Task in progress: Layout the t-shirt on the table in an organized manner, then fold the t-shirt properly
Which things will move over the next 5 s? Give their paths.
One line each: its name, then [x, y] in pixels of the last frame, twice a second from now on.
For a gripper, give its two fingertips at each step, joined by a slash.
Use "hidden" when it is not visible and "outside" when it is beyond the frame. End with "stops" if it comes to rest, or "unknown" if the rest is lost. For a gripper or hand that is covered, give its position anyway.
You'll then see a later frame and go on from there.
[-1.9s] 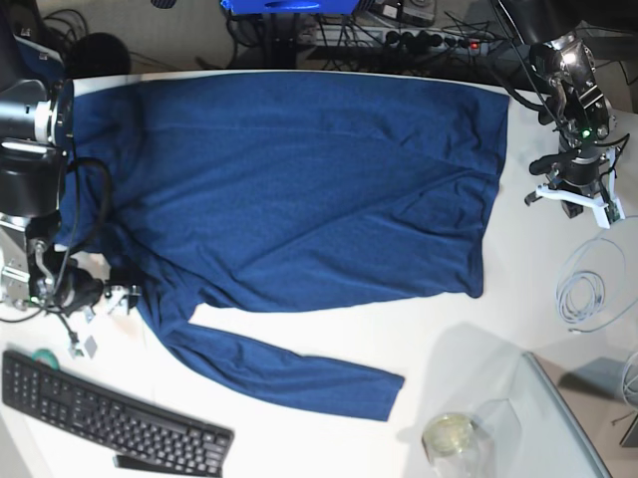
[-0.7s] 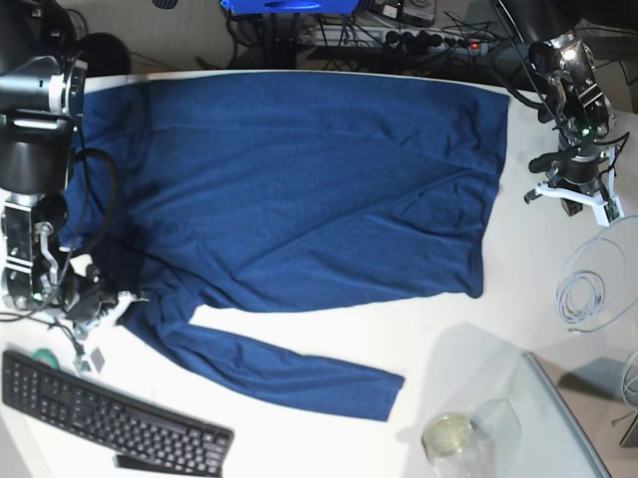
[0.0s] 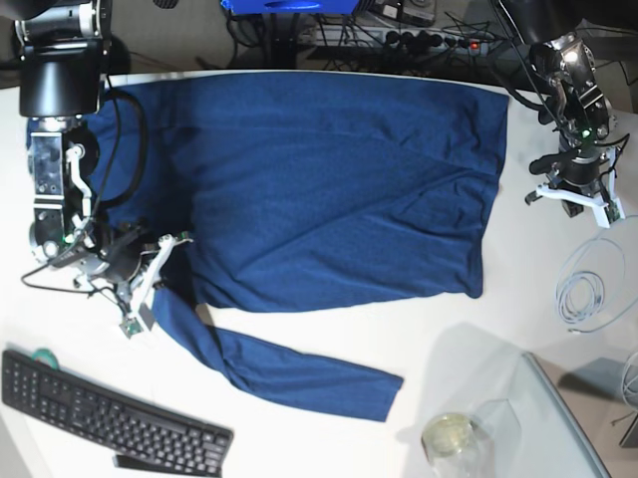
robot's left gripper: [571, 213]/[571, 213] [565, 205]/[565, 205] [567, 203]/[567, 203] [600, 181]/[600, 182] stops
robot's right gripper: [166, 288]/[165, 288] [175, 243]/[174, 244] [197, 296]/[165, 306] [232, 323]/[208, 331] [218, 319]/[205, 323] [229, 326]/[223, 328] [222, 325]/[221, 325] [225, 333]/[199, 340] [213, 343]/[213, 343] [249, 337]/[218, 345] [226, 330]/[223, 331]

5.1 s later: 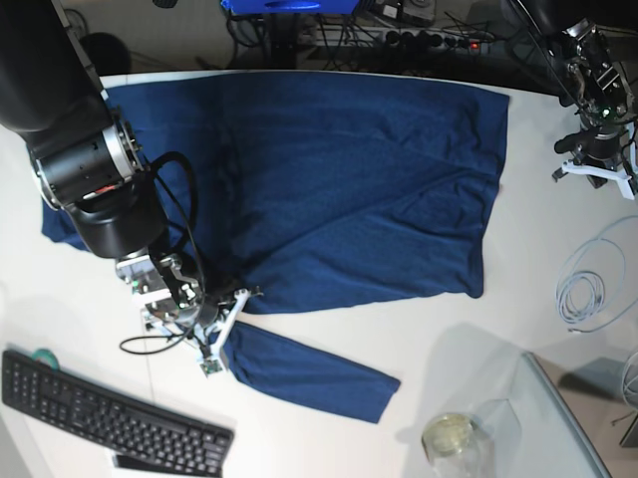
robot's right gripper: [224, 331]/[224, 331] [239, 345]/[238, 346] [244, 328]/[244, 328] [252, 272]/[252, 272] [278, 291]/[253, 297] [276, 317]/[254, 321] [301, 313]/[279, 319] [298, 305]/[277, 312] [288, 308]/[287, 309] [299, 316]/[277, 323] [281, 310]/[265, 315]

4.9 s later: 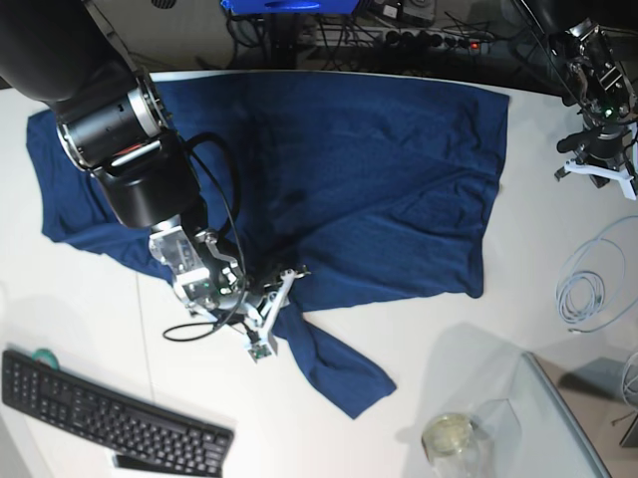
robot's right gripper: [280, 309]/[263, 314] [274, 312]/[274, 312] [301, 306]/[300, 306] [312, 298]/[311, 298] [312, 255]/[295, 262] [296, 330]/[269, 338] [323, 315]/[295, 321] [315, 297]/[288, 303] [310, 288]/[297, 291] [327, 317]/[325, 317] [326, 299]/[305, 304]

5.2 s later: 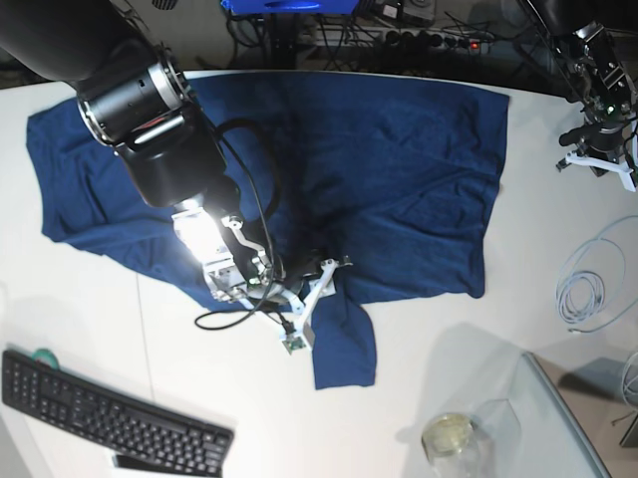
robot's left gripper: [598, 171]/[598, 171] [598, 170]/[597, 170] [597, 170]/[597, 170] [597, 170]/[597, 170] [579, 192]/[579, 192] [401, 201]/[401, 201] [450, 194]/[450, 194] [445, 192]/[445, 192] [446, 182]/[446, 182] [445, 175]/[445, 175] [448, 174]/[448, 174]
robot's right gripper: [328, 295]/[301, 302] [317, 295]/[316, 295] [374, 329]/[373, 329] [412, 301]/[411, 302] [325, 311]/[307, 321] [108, 240]/[90, 244] [144, 245]/[127, 255] [191, 226]/[148, 260] [171, 222]/[140, 246] [145, 251]/[143, 253] [124, 267]/[123, 268]

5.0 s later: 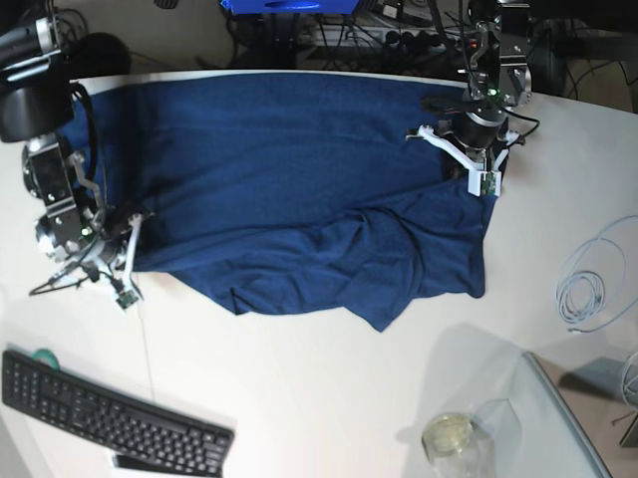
robot's left gripper: [448, 174]/[448, 174] [449, 175]/[448, 175] [449, 183]/[449, 183] [448, 170]/[448, 170] [472, 168]/[472, 168] [470, 174]/[470, 174] [474, 181]/[474, 181] [471, 168]/[471, 168] [477, 235]/[477, 235] [452, 313]/[420, 320] [413, 301]/[398, 304]
robot's right gripper: [122, 268]/[122, 268] [107, 279]/[90, 286] [138, 301]/[121, 309] [152, 289]/[136, 296] [129, 300]/[128, 300] [119, 326]/[119, 327] [130, 284]/[129, 284] [120, 290]/[119, 290] [125, 318]/[124, 318] [128, 292]/[128, 292] [128, 286]/[128, 286]

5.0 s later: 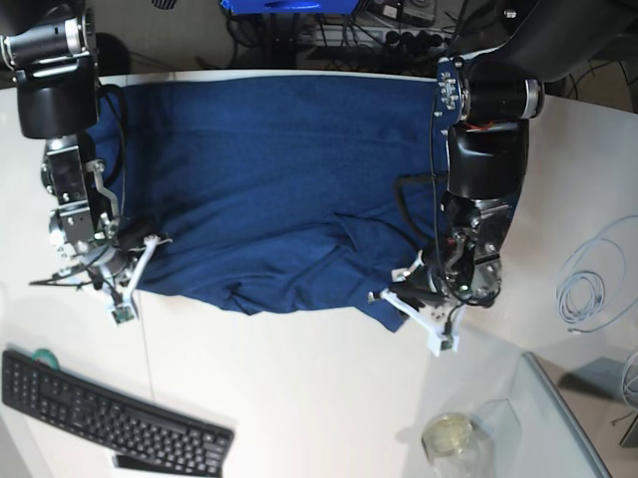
robot's left gripper: [413, 301]/[398, 304] [404, 301]/[404, 301] [431, 291]/[430, 292] [465, 281]/[464, 281] [471, 261]/[451, 270] [548, 278]/[499, 297] [544, 282]/[498, 297] [507, 304]/[464, 319] [497, 293]/[455, 309] [461, 303]/[458, 303] [477, 307]/[475, 307]
robot's right gripper: [128, 286]/[128, 286] [128, 286]/[128, 286] [128, 286]/[128, 286] [130, 286]/[130, 286] [113, 293]/[89, 296] [138, 290]/[99, 299] [123, 288]/[121, 288] [123, 282]/[121, 283] [122, 282]/[120, 283] [122, 283]/[120, 283] [119, 293]/[118, 293]

